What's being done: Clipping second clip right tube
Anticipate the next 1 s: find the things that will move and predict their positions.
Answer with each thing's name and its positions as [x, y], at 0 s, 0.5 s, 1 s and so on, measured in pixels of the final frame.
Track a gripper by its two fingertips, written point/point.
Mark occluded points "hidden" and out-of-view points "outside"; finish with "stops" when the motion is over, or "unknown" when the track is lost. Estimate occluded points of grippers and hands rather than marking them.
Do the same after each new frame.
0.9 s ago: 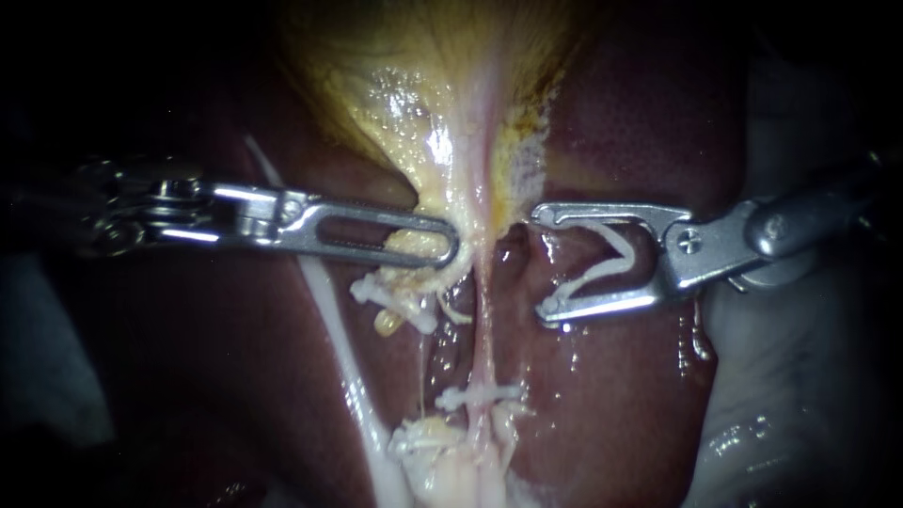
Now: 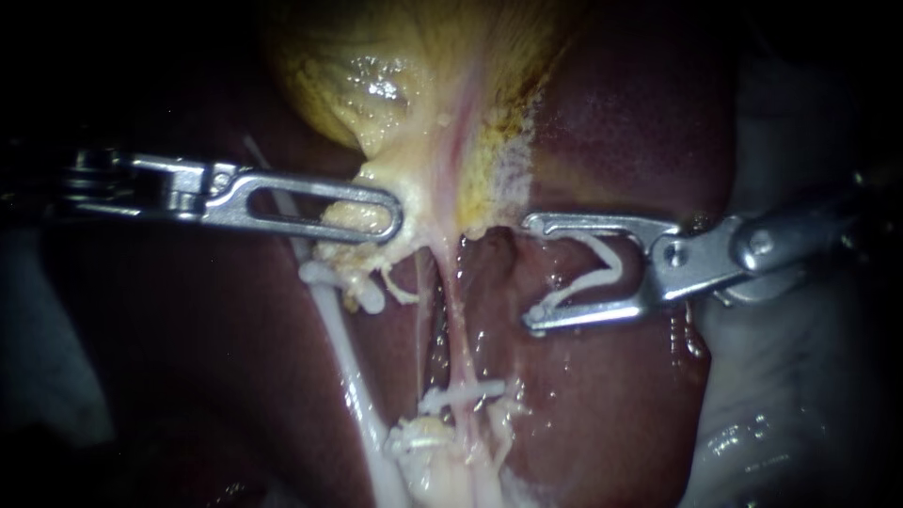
white surgical clip: [577, 275] [514, 363] [460, 381]
right gripper: [523, 223]/[528, 325] [470, 326]/[464, 408] [416, 349]/[411, 425]

